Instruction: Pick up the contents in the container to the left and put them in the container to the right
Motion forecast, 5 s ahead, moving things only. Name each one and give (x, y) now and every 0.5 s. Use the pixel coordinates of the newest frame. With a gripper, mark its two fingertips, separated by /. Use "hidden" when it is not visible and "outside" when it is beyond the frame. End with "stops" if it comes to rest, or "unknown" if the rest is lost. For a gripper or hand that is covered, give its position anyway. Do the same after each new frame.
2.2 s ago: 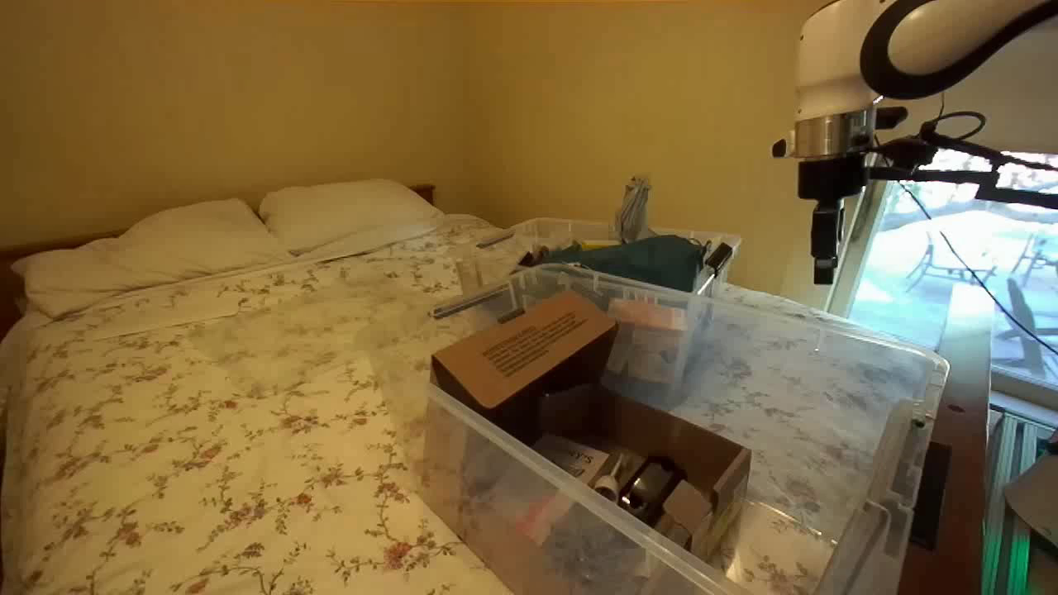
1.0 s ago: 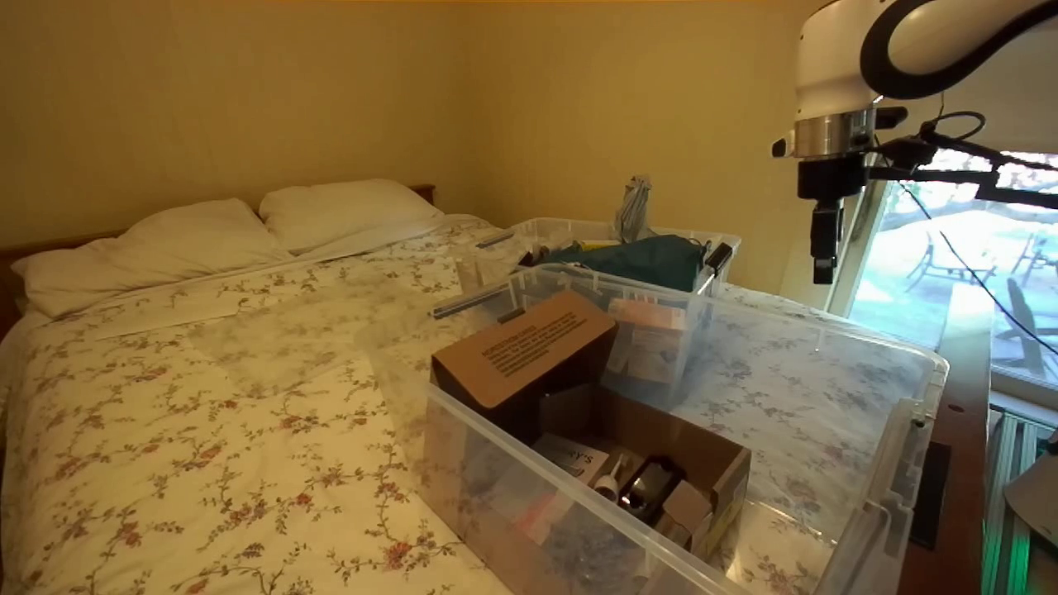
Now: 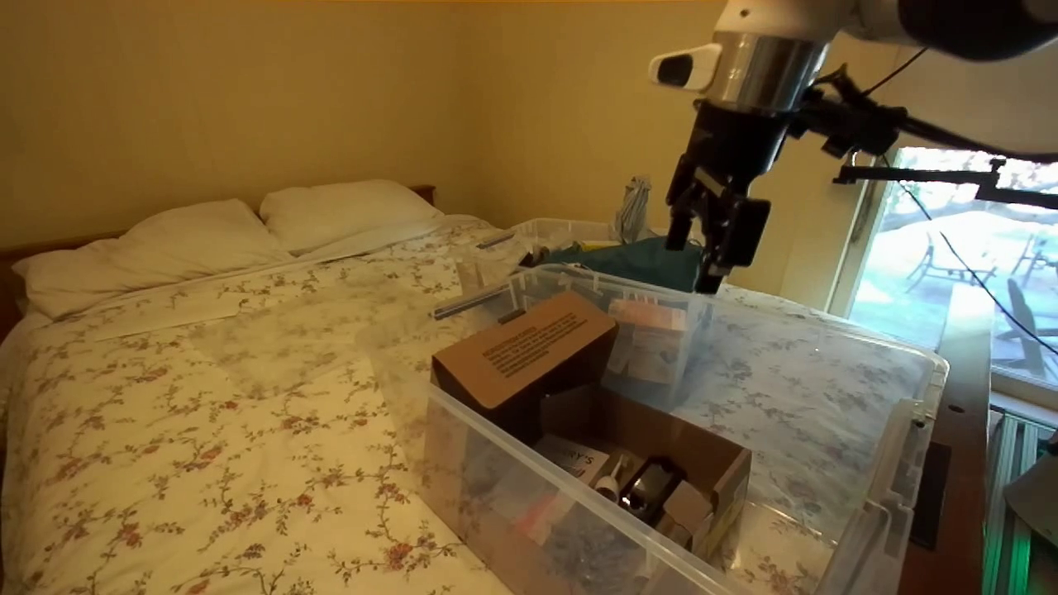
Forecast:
gripper: (673, 248)/(701, 287) (596, 318)/(631, 357) (584, 340)/(625, 377) (577, 443)/(634, 477) (588, 475)/(644, 503) (584, 467)/(632, 492) (601, 474)/(645, 495) (603, 485)/(631, 499) (596, 494)/(634, 512) (607, 486)/(611, 488) (616, 459)/(630, 465)

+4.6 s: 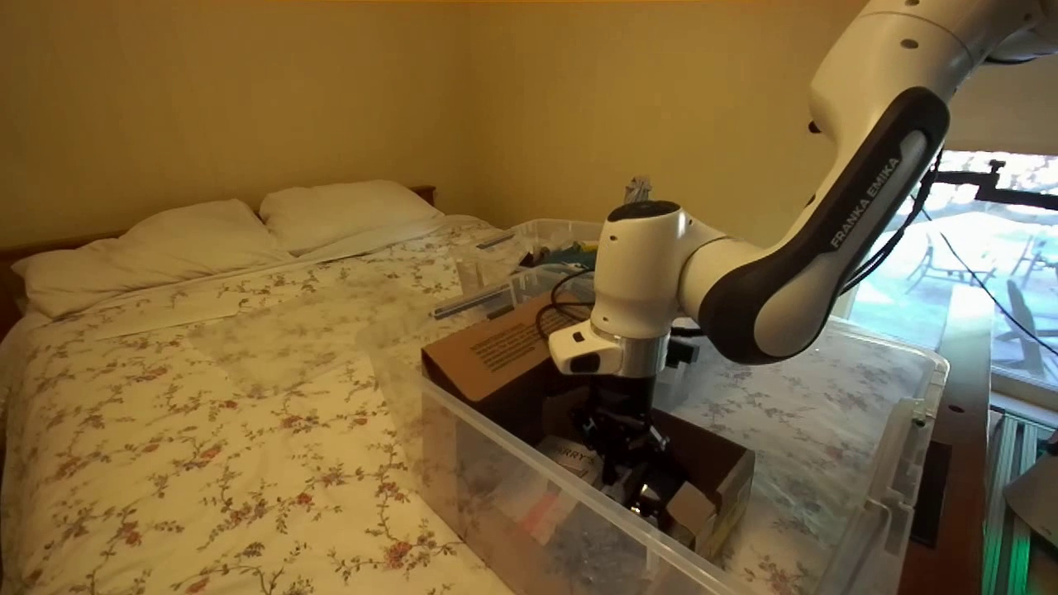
small white tool: (617, 489) (618, 487) (618, 486) (618, 486) (619, 487) (620, 488) (620, 489) (617, 487) (604, 467) (606, 411) (597, 359)
gripper: (608, 478)/(609, 479) (616, 462)/(637, 471) (605, 466)/(656, 489) (604, 456)/(640, 474) (614, 443)/(648, 461) (602, 457)/(627, 470) (608, 466)/(639, 481) (616, 474)/(624, 479) (617, 451)/(622, 453) (630, 387)/(634, 390) (626, 361)/(630, 365)

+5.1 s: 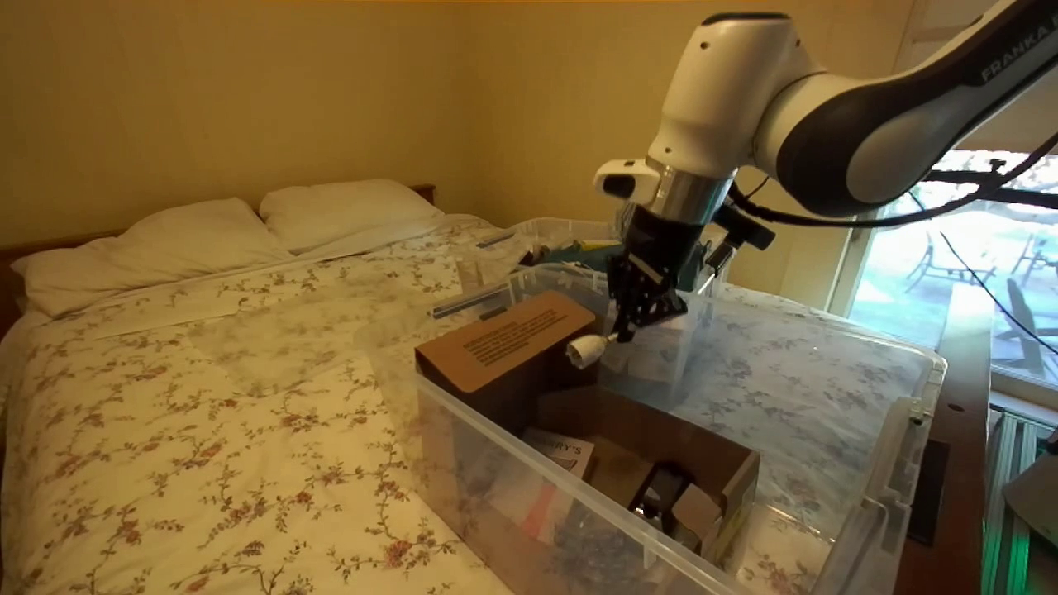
small white tool: (592, 347) (610, 239) (606, 238) (600, 245) (600, 245) (600, 245) hidden hidden (600, 245) stops
gripper: (618, 335)/(621, 338) (636, 236)/(637, 238) (639, 210)/(638, 212) (623, 210)/(610, 218) (627, 232)/(615, 257) (620, 292)/(635, 336) (594, 361)/(625, 408) (594, 380)/(630, 426) (589, 450)/(633, 496) (617, 477)/(659, 519) (619, 483)/(673, 521)

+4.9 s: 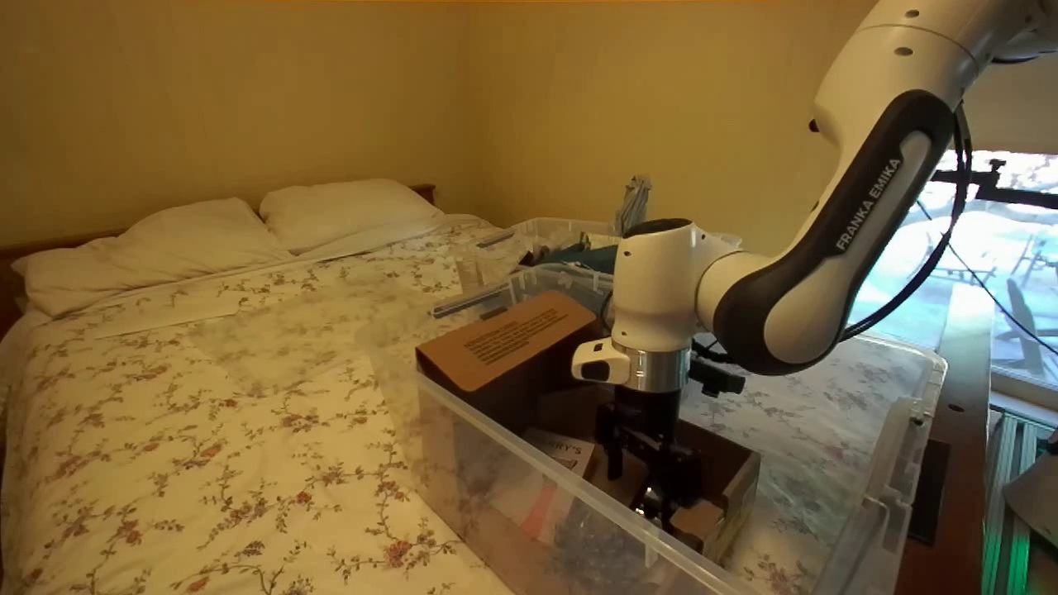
black stapler: (660, 497) (663, 494) (661, 496) (659, 498) (657, 498) (652, 493) (651, 495) (651, 495) (649, 494) (645, 491) (633, 468)
gripper: (616, 478)/(665, 518) (616, 487)/(677, 522) (633, 503)/(686, 525) (630, 497)/(662, 515) (634, 489)/(639, 493) (628, 471)/(644, 486) (611, 473)/(653, 510) (614, 493)/(639, 516) (611, 495)/(639, 520) (615, 500)/(624, 509) (615, 476)/(624, 485)

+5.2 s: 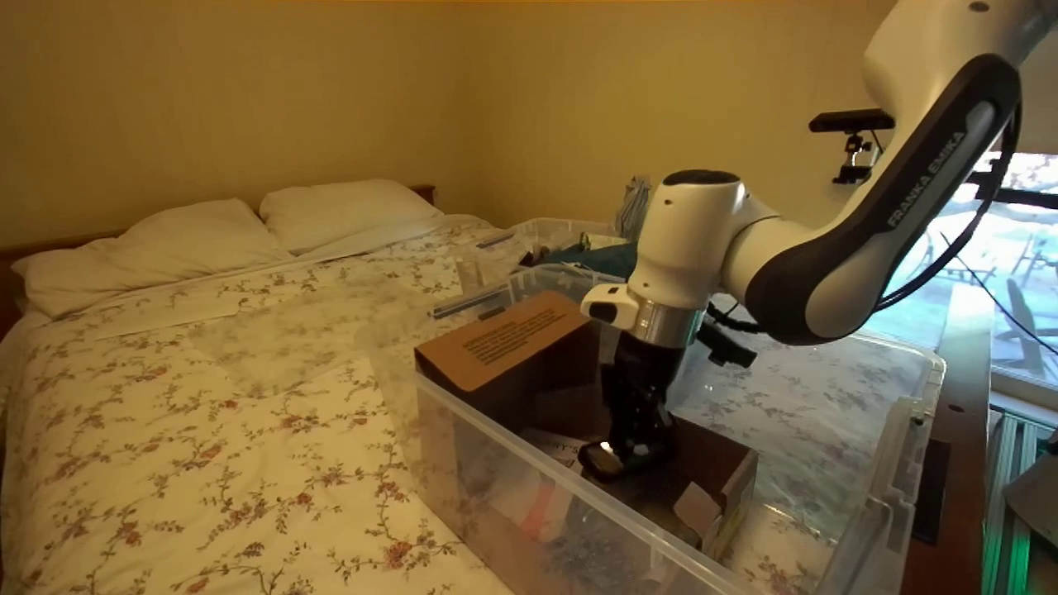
black stapler: (627, 453) (630, 357) (635, 319) (625, 227) (631, 168) (601, 176) (560, 238) (555, 242) stops
gripper: (614, 443)/(622, 453) (616, 343)/(620, 354) (627, 302)/(631, 313) (619, 209)/(617, 215) (636, 146)/(631, 150) (600, 152)/(594, 158) (588, 185)/(573, 201) (594, 197)/(582, 230) (616, 248)/(632, 300) (610, 267)/(635, 323) (579, 337)/(628, 399)

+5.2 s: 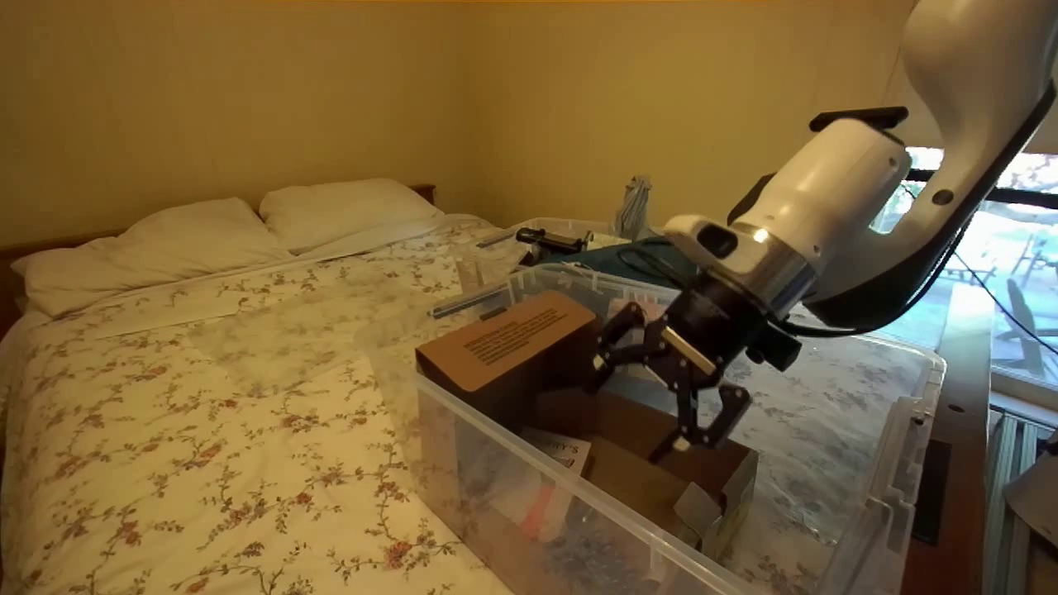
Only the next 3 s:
gripper: (591, 396)/(651, 460) (615, 447)/(681, 508) (614, 448)/(680, 509) (600, 395)/(656, 451) (628, 433)/(698, 490) (623, 428)/(695, 489) (603, 412)/(670, 477)

